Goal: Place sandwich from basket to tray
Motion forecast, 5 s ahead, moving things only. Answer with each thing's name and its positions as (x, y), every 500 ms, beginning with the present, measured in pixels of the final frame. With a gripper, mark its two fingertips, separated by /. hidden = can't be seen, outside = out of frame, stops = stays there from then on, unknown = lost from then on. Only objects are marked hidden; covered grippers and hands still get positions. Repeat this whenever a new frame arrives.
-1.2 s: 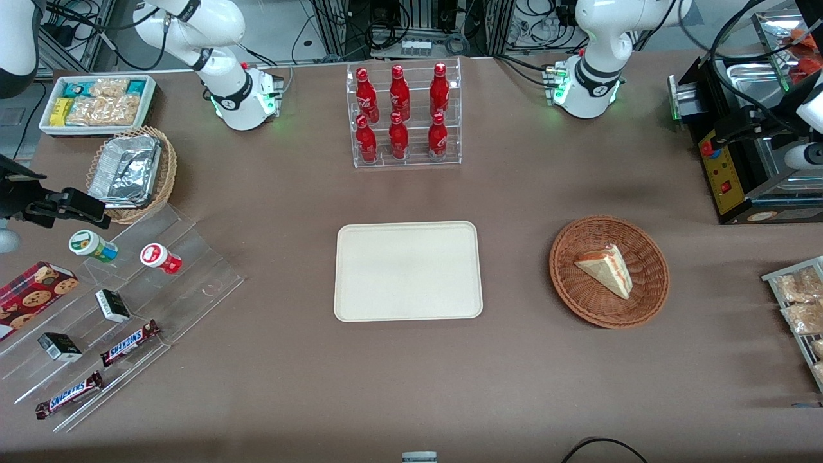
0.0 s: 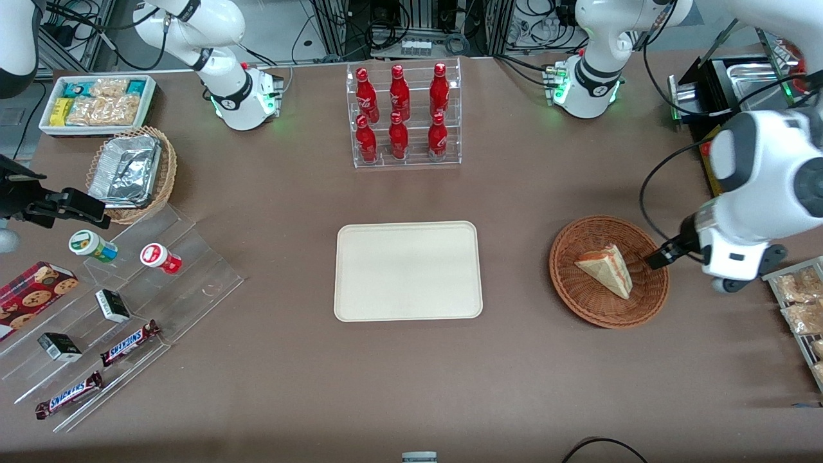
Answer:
triangular sandwich: (607, 270) (607, 270) (607, 270) (607, 270) (608, 272) (556, 269) (492, 264) (450, 266) (420, 272) (404, 275) (403, 274)
gripper: (650, 260)/(683, 237) (623, 276)/(646, 251) (606, 273)/(627, 249) (591, 275)/(611, 251) (599, 270)/(607, 260) (591, 232)/(596, 229) (492, 227)/(499, 225) (418, 241)/(425, 240) (404, 249)/(410, 249) (398, 254)/(408, 254) (392, 252)/(427, 251)

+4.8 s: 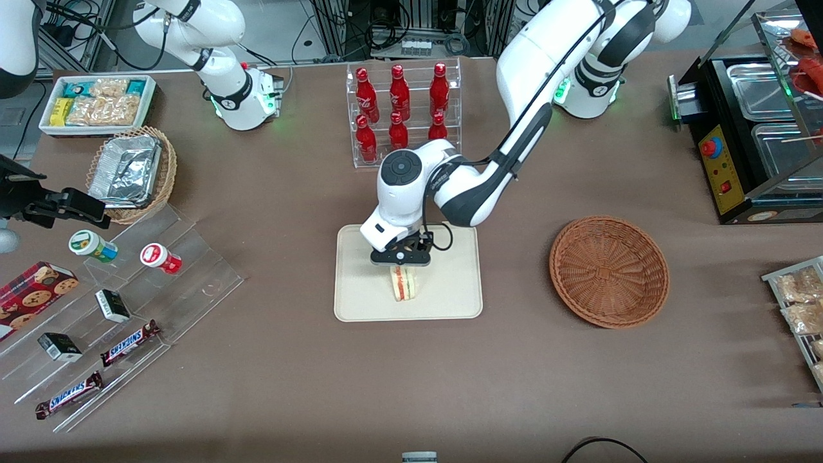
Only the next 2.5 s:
gripper: (389, 255)/(416, 255) (425, 248)/(466, 240) (518, 235)/(561, 216) (605, 202)/(655, 189) (685, 174)/(739, 169) (724, 147)/(779, 145)

